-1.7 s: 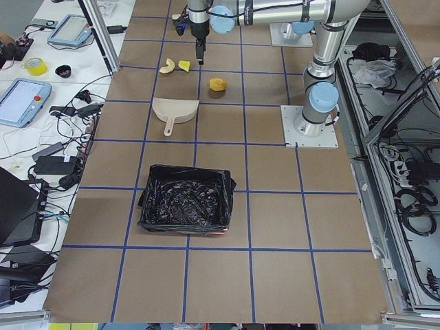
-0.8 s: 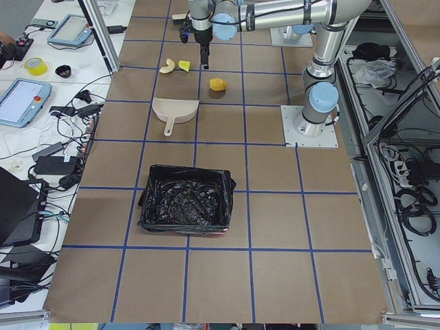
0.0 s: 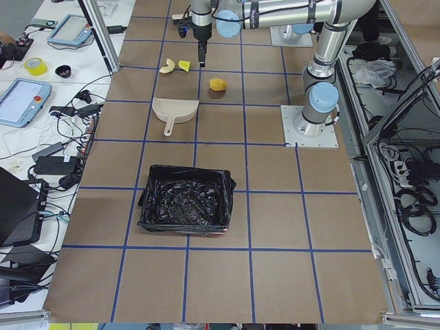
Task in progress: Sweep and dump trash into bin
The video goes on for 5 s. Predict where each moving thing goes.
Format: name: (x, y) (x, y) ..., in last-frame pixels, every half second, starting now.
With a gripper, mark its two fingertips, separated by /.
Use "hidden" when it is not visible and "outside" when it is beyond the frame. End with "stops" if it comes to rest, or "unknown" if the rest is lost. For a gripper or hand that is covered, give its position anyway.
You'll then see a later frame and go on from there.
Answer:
robot's left gripper: (203, 68)/(204, 55) (200, 70)/(201, 58) (195, 90)/(192, 76) (202, 108)/(189, 94) (198, 115)/(180, 105) (204, 121)/(182, 121) (200, 117)/(179, 118) (185, 119)/(165, 116) (170, 125)/(151, 123) (164, 124)/(145, 124) (172, 123)/(153, 123)
robot's right gripper: outside outside outside outside (202, 2)/outside (209, 12)/(207, 3) (207, 15)/(205, 7) (208, 18)/(206, 10) (209, 17)/(207, 12) (208, 16)/(207, 14) (205, 12)/(204, 10)

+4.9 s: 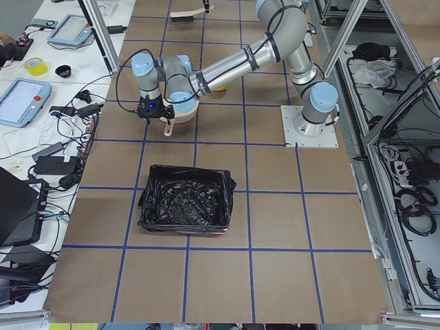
beige dustpan: (175, 112) (175, 112) (175, 112) (172, 109) (167, 104) (161, 99) (159, 95) (160, 91) (161, 87) (163, 83) (168, 79)
hand brush with black bristles: (190, 14) (186, 13) (182, 13) (180, 15) (181, 18) (182, 21) (183, 26) (185, 33) (186, 41) (186, 48) (185, 53)
robot's left gripper: (169, 124)/(150, 124) (177, 125)/(159, 125) (178, 130)/(160, 129) (179, 132)/(165, 131) (172, 130)/(165, 130) (160, 120)/(153, 119) (158, 111)/(151, 110) (162, 102)/(155, 102) (162, 102)/(155, 103) (161, 99)/(154, 100) (167, 93)/(161, 94)
robot's right gripper: (207, 14)/(206, 12) (199, 9)/(199, 7) (197, 14)/(197, 11) (199, 16)/(199, 13) (201, 19)/(200, 16) (201, 23)/(201, 21) (201, 26)/(201, 23) (205, 35)/(205, 32) (209, 45)/(209, 42) (207, 55)/(208, 52) (203, 56)/(203, 53)

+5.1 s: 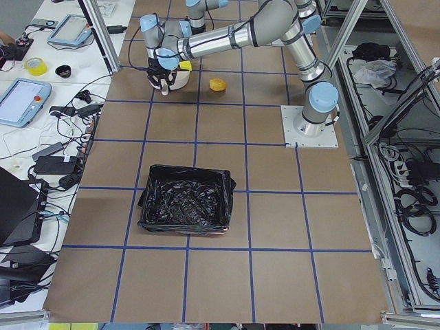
beige dustpan: (169, 78) (172, 79) (174, 79) (178, 76) (176, 74) (174, 73) (173, 76) (172, 81) (179, 91) (193, 106) (201, 112)
hand brush with black bristles: (184, 55) (186, 60) (188, 64) (188, 67) (191, 54) (194, 41) (203, 41) (213, 46) (221, 53) (224, 60) (222, 64)
yellow sponge wedge: (185, 65) (185, 67) (187, 69) (192, 69) hidden hidden hidden hidden (187, 86) (202, 100) (209, 106)
robot's left gripper: (169, 93)/(163, 93) (170, 94)/(164, 94) (174, 94)/(168, 94) (177, 90)/(171, 90) (174, 89)/(168, 90) (174, 91)/(167, 91) (170, 92)/(164, 93) (169, 101)/(162, 102) (180, 110)/(174, 110) (197, 129)/(190, 129) (206, 130)/(199, 130)
robot's right gripper: (202, 57)/(203, 54) (204, 63)/(205, 60) (205, 68)/(206, 66) (205, 70)/(206, 67) (209, 60)/(210, 56) (214, 43)/(215, 39) (222, 43)/(223, 39) (236, 48)/(236, 44) (243, 57)/(243, 53) (243, 62)/(243, 59) (240, 66)/(241, 63)

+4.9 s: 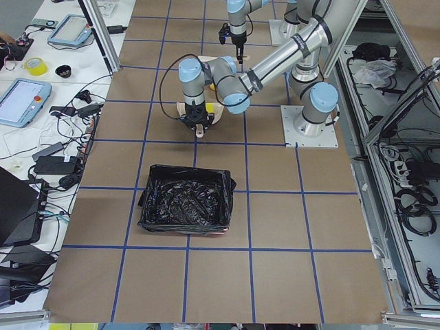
beige dustpan: (200, 114) (205, 108) (209, 102) (210, 97) (210, 93) (208, 88) (206, 83) (203, 81) (199, 86) (195, 93) (190, 111)
hand brush with black bristles: (222, 63) (222, 68) (223, 73) (222, 75) (221, 75) (220, 68) (217, 60) (213, 50) (204, 34) (196, 20) (188, 12)
yellow sponge wedge: (208, 108) (213, 102) (217, 96) (217, 91) (216, 86) (213, 82) (210, 78) (207, 78) (202, 83) (198, 91) (195, 109)
robot's left gripper: (204, 132)/(197, 133) (210, 121)/(203, 121) (215, 117)/(208, 117) (215, 114)/(209, 115) (214, 108)/(208, 109) (209, 106)/(203, 106) (207, 102)/(201, 102) (206, 96)/(199, 96) (202, 99)/(196, 100) (198, 114)/(191, 115) (195, 133)/(187, 134)
robot's right gripper: (241, 65)/(241, 61) (241, 70)/(242, 67) (243, 75)/(243, 71) (242, 84)/(242, 80) (239, 86)/(240, 82) (238, 76)/(239, 73) (236, 66)/(237, 63) (232, 54)/(233, 51) (226, 36)/(226, 33) (215, 21)/(215, 19) (205, 12)/(205, 9)

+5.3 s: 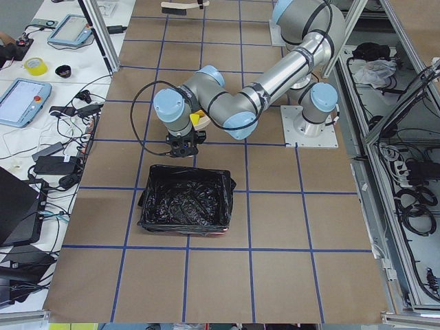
beige dustpan: (188, 121) (184, 143) (181, 164) (179, 183) (178, 198) (177, 214) (176, 215) (175, 214) (173, 212) (171, 210) (171, 206)
hand brush with black bristles: (183, 8) (185, 10) (186, 13) (188, 14) (189, 15) stops
pale curved bread piece: hidden hidden hidden hidden hidden hidden (170, 199) (172, 202) (176, 207) (179, 212) (183, 212)
yellow sponge wedge: (193, 119) (191, 143) (189, 167) (187, 186) (185, 200) (184, 214) (184, 206) (182, 202) (180, 202) (178, 201) (176, 210)
orange-yellow bread roll: (198, 113) hidden hidden hidden hidden (192, 203) (195, 194) (200, 190) (206, 189) (211, 188) (212, 188)
robot's left gripper: (195, 146)/(187, 147) (187, 164)/(178, 166) (185, 190)/(176, 192) (193, 226)/(183, 227) (190, 247)/(180, 247) (177, 249)/(167, 249) (167, 240)/(156, 239) (178, 252)/(166, 252) (177, 245)/(165, 245) (162, 215)/(149, 215) (163, 212)/(151, 212)
robot's right gripper: (201, 10)/(201, 8) (201, 10)/(201, 8) (202, 13)/(202, 10) (207, 17)/(207, 15) (207, 17)/(207, 14) (207, 17)/(207, 14) (207, 17)/(207, 15) (207, 18)/(207, 14) (206, 18)/(207, 12) (203, 15)/(204, 8) (199, 5)/outside

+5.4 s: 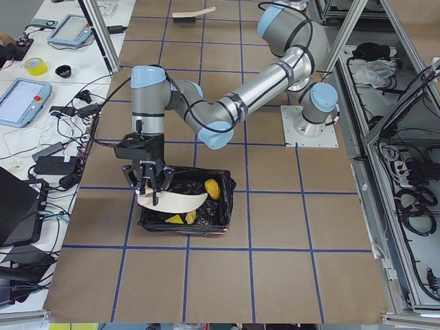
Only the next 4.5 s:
beige dustpan: (171, 201) (162, 174) (152, 146) (145, 124) (145, 119) (144, 115) (150, 111) (156, 110) (161, 110) (165, 110)
robot's left gripper: (155, 206)/(144, 205) (145, 188)/(134, 186) (144, 169)/(134, 167) (146, 150)/(136, 150) (147, 148)/(138, 149) (146, 137)/(138, 138) (152, 132)/(145, 132) (158, 127)/(151, 127) (161, 128)/(155, 128) (164, 129)/(157, 129)
robot's right gripper: outside outside (202, 0)/outside (205, 2)/outside stops

